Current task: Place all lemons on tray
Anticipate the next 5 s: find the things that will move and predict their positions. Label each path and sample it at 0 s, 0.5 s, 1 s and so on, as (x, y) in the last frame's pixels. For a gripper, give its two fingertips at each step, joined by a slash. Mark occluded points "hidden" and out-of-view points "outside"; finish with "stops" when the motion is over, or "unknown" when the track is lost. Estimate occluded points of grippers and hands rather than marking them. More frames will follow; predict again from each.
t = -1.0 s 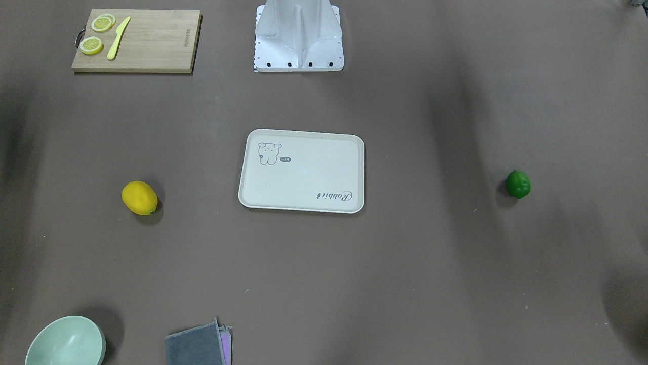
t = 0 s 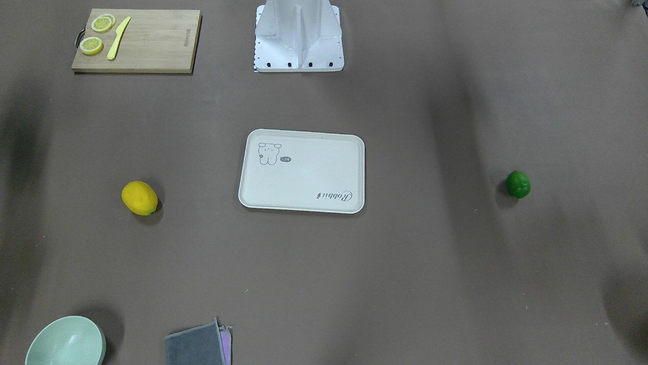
yellow lemon: (140, 198) (140, 198) (140, 198) (140, 198) (140, 198) (140, 198) (142, 199) (151, 201) (193, 195) (237, 174) (269, 160)
green lime: (517, 185) (517, 185) (517, 185) (517, 185) (517, 185) (517, 185) (517, 185) (517, 185) (517, 185) (517, 185) (503, 180)
robot's left gripper: outside outside outside outside outside/(626, 159) (585, 181)/(547, 182) (559, 190)/(524, 189) (541, 186)/(507, 185) (533, 184)/(499, 183) (532, 184)/(501, 183) (522, 182)/(504, 181)
robot's right gripper: outside outside (69, 193)/(25, 197) (133, 195)/(92, 204) (154, 193)/(116, 205) (156, 197)/(120, 209) (159, 196)/(124, 207) (165, 198)/(138, 207) (211, 193)/(184, 207) (258, 171)/(235, 189) (279, 158)/(259, 176)

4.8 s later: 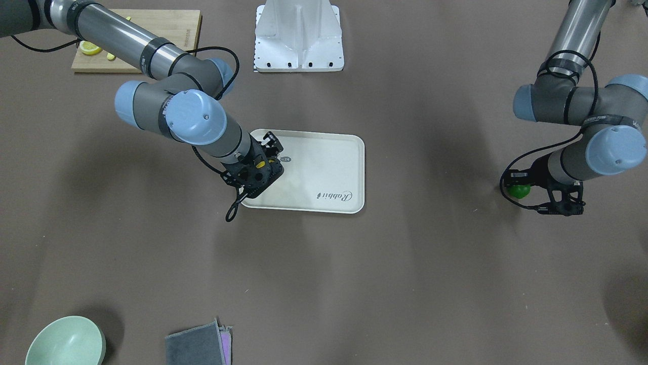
yellow lemon: (265, 161) (274, 158) (282, 155) (288, 153) stops
green lime: (517, 185) (480, 173) (443, 161) (407, 157) (372, 161) (338, 165) (338, 166) (337, 167) stops
robot's left gripper: (525, 184)/(505, 184) (519, 172)/(500, 171) (468, 161)/(450, 158) (389, 159)/(372, 155) (356, 170)/(339, 166) (344, 166)/(327, 162) (348, 166)/(324, 160) (358, 170)/(326, 162) (402, 172)/(366, 165) (525, 187)/(482, 176) outside/(599, 167)
robot's right gripper: (275, 160)/(254, 179) (281, 155)/(262, 174) (278, 159)/(251, 185) (248, 173)/(216, 198) (186, 176)/(152, 200) (109, 189)/(72, 210) (39, 195)/outside outside outside outside outside

